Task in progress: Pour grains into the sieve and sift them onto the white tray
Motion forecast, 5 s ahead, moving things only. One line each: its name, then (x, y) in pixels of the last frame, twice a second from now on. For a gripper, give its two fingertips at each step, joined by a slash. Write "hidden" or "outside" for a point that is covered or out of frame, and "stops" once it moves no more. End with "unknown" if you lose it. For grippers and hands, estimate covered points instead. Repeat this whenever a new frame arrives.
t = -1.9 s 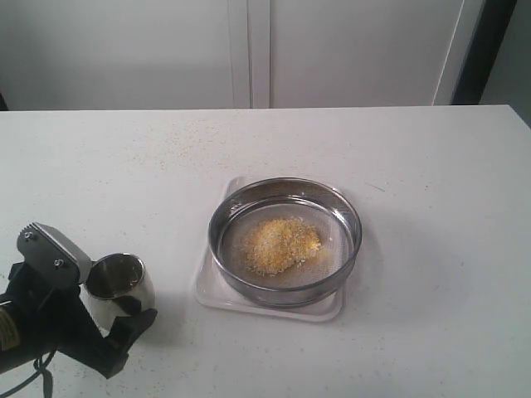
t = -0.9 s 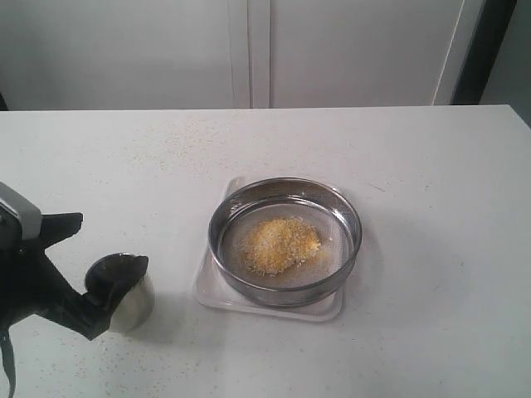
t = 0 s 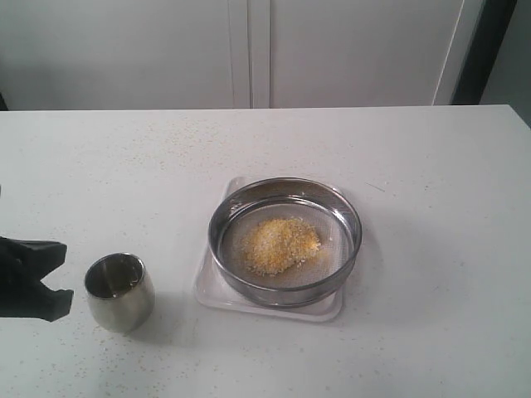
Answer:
robot's left gripper: (60, 248)/(63, 249) outside outside outside outside outside stops

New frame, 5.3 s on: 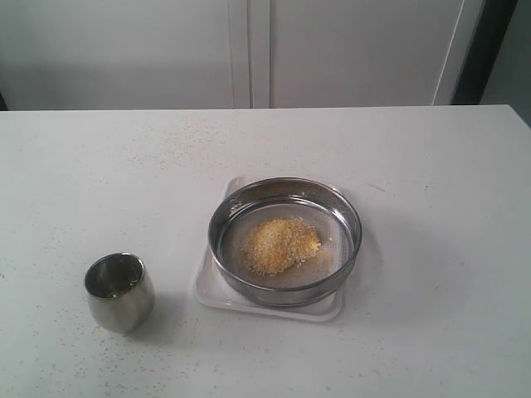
robot's right gripper: outside outside (495, 155)/(495, 155) (404, 163)/(404, 163) (380, 174)/(380, 174) (353, 186)/(353, 186) (339, 210)/(366, 206) (343, 229)/(370, 225) (342, 240)/(369, 238) (349, 241)/(352, 241) (349, 218)/(352, 218)

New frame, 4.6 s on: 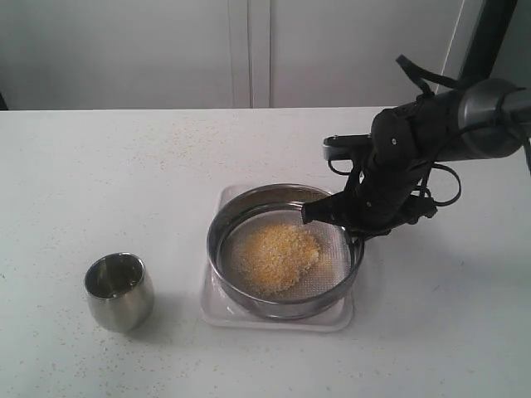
round metal sieve: (285, 251) (286, 239) (280, 223) (274, 221) (276, 229) (267, 216) (261, 204) (273, 211) (279, 217) (276, 196) (289, 233)
yellow grains: (277, 258) (279, 245) (274, 232) (267, 230) (268, 238) (266, 233) (265, 229) (270, 234) (271, 239) (274, 244) (275, 250)
robot's right gripper: (348, 240)/(352, 240) (351, 220)/(354, 220) (343, 214)/(346, 214) (347, 237)/(350, 237) (339, 230)/(343, 230) (327, 224)/(331, 224) (325, 201)/(328, 201) (337, 197)/(341, 197) (356, 235)/(360, 235) (343, 199)/(346, 200) (359, 216)/(362, 216)

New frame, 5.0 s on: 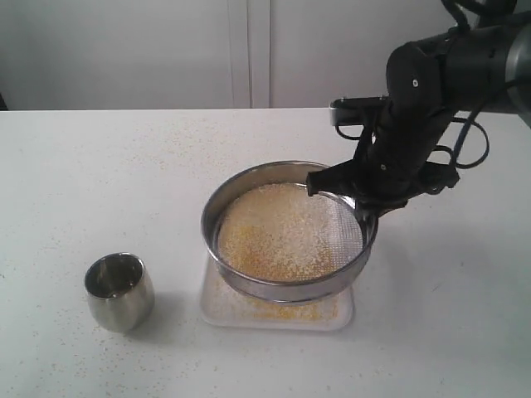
round metal sieve: (289, 233) (275, 222) (278, 212) (276, 200) (271, 192) (280, 210) (283, 220) (281, 198) (270, 188) (272, 197) (273, 201)
robot's right gripper: (359, 216)/(362, 216) (342, 222)/(345, 222) (349, 211)/(352, 212) (347, 235)/(351, 235) (347, 215)/(351, 215) (351, 212)/(355, 212) (346, 200)/(350, 201) (359, 218)/(363, 218) (337, 189)/(341, 189) (348, 220)/(352, 220) (345, 216)/(349, 216)

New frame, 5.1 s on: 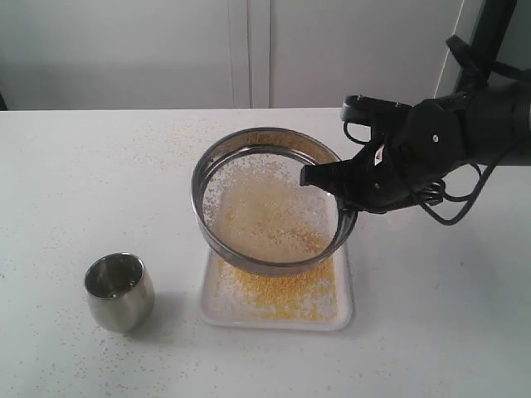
round metal sieve: (274, 201) (279, 222) (279, 222) (277, 218) (274, 218) (272, 205) (282, 214) (285, 216) (285, 215) (283, 211) (277, 196)
robot's right gripper: (339, 206)/(342, 206) (346, 227)/(350, 227) (345, 223)/(348, 224) (346, 226)/(350, 227) (341, 227)/(344, 227) (341, 222)/(344, 222) (340, 200)/(343, 201) (346, 216)/(350, 216) (347, 223)/(351, 224) (338, 184)/(341, 184) (346, 200)/(349, 200)

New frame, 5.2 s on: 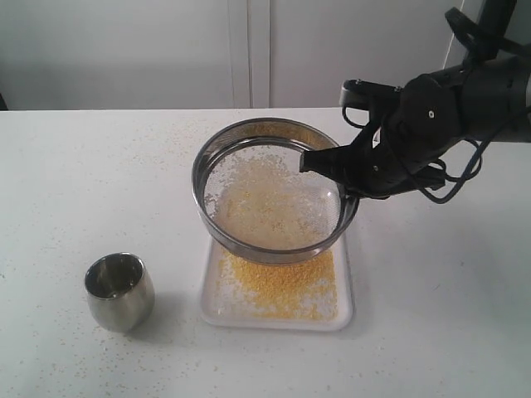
round metal sieve: (275, 192) (275, 192) (273, 190) (275, 200) (277, 210) (312, 189) (359, 176) (407, 170) (423, 188) (423, 199) (421, 204)
robot's right gripper: (343, 193)/(346, 193) (343, 193)/(346, 193) (351, 211)/(354, 211) (343, 204)/(347, 204) (343, 203)/(346, 203) (378, 190)/(381, 190) (423, 181)/(426, 182) (468, 186)/(471, 187) (485, 202)/(488, 203) (482, 211)/(486, 212) (480, 218)/(483, 219)

